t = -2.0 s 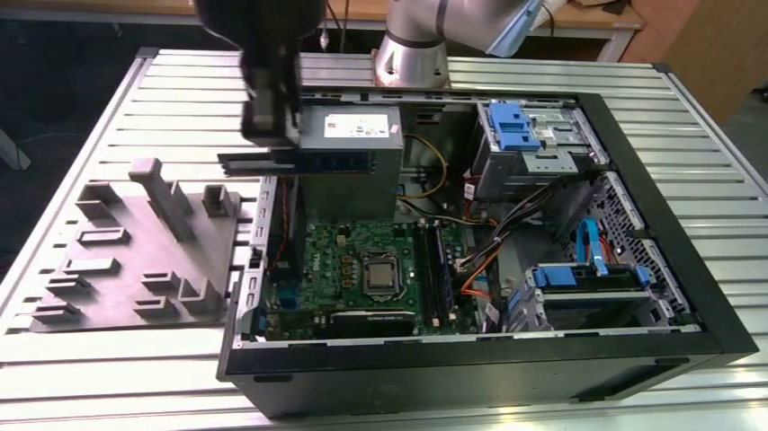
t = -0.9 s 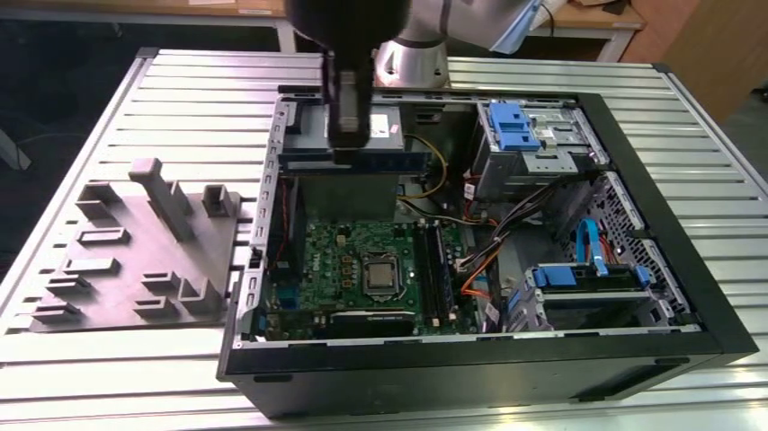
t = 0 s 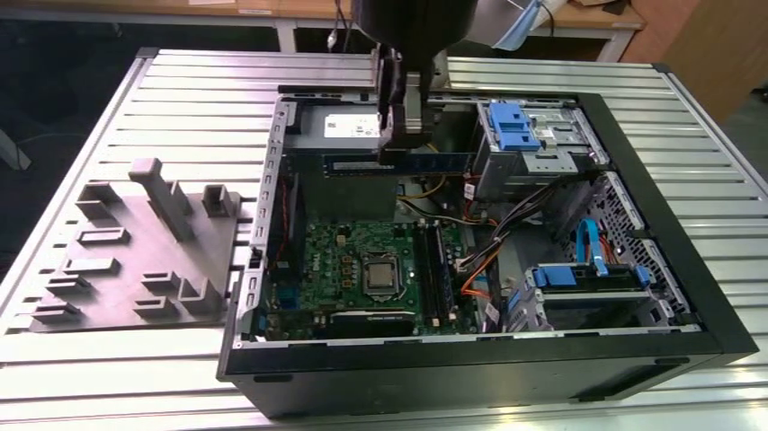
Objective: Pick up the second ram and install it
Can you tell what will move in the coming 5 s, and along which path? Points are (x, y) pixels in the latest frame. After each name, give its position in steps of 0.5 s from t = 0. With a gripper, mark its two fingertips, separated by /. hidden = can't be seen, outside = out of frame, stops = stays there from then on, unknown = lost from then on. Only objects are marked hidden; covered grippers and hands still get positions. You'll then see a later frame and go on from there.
blue RAM stick: (397, 164) (399, 164) (399, 165) (398, 169) (397, 172) (396, 178) (396, 184) (395, 190) (394, 196) (393, 202) (393, 206)
gripper: (392, 171)/(392, 172) (393, 171)/(393, 172) (393, 170)/(393, 171) (392, 172)/(392, 173) (392, 178)/(392, 180) (391, 185)/(391, 186) (391, 191)/(391, 192) (391, 197)/(391, 198) (390, 202)/(390, 204) (390, 208)/(390, 209) (389, 212)/(390, 214)

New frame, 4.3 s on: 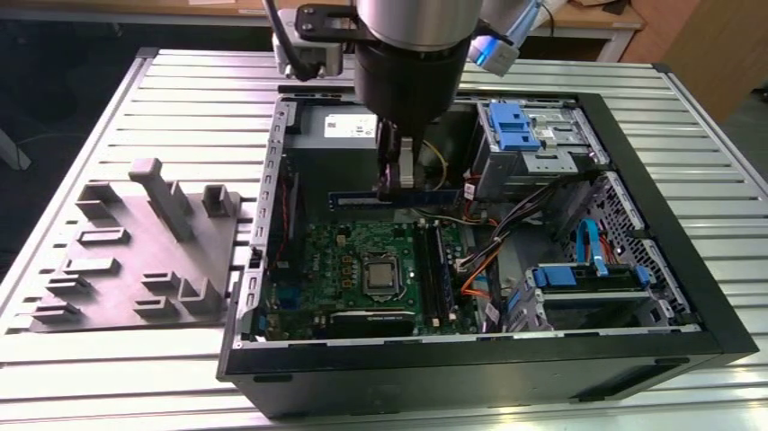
blue RAM stick: (394, 200) (393, 204) (392, 208) (391, 212) stops
gripper: (390, 205)/(390, 207) (390, 211)/(390, 212) (389, 214)/(389, 216) (389, 218)/(389, 219) stops

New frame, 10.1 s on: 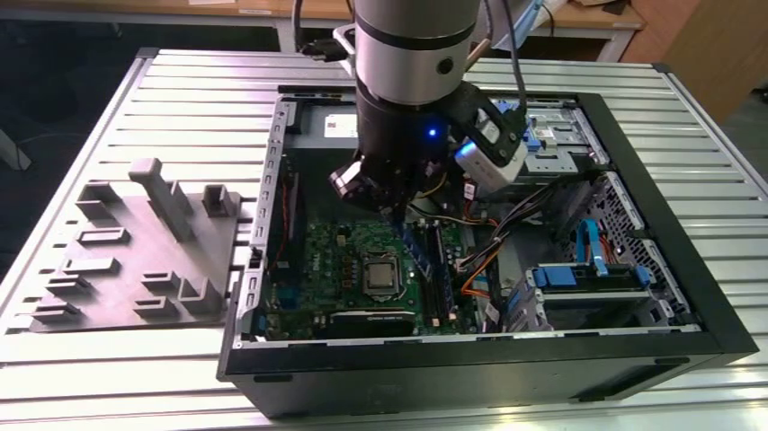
blue RAM stick: (397, 221) (397, 222) (397, 222) (397, 223) (398, 223) (398, 223) (398, 224) (405, 225) (416, 226) (428, 227) (433, 230)
gripper: (398, 225)/(396, 226) (398, 226)/(397, 226) (399, 227)/(397, 227) (400, 227)/(398, 228) (400, 228)/(399, 228) (401, 229)/(399, 229) (401, 229)/(399, 229) (407, 229)/(405, 229) (418, 229)/(416, 229) (428, 229)/(426, 229) (433, 231)/(431, 231)

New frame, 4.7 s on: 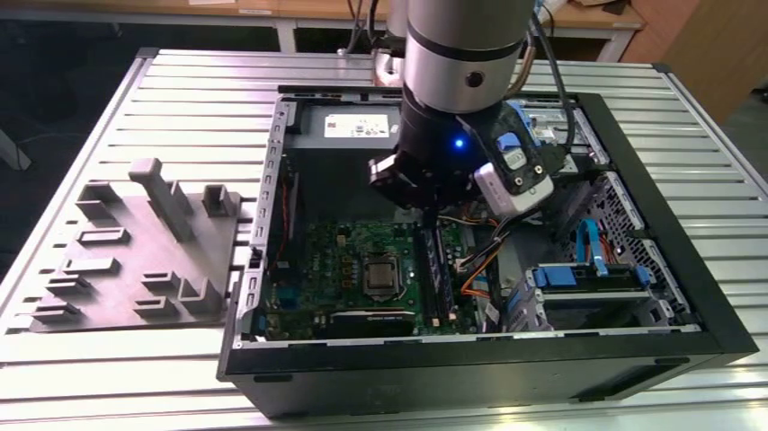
blue RAM stick: (432, 227) (433, 232) (434, 236) (435, 241) (436, 245) (437, 249) (437, 249) (437, 250) (438, 253) (436, 257) (435, 262)
gripper: (431, 229)/(429, 229) (434, 232)/(433, 233) (437, 235)/(435, 236) (437, 240)/(436, 240) (437, 243)/(435, 243) (437, 245)/(435, 245) (437, 245)/(435, 245) (439, 246)/(437, 247) (439, 249)/(438, 249) (438, 254)/(436, 254) (437, 258)/(435, 258)

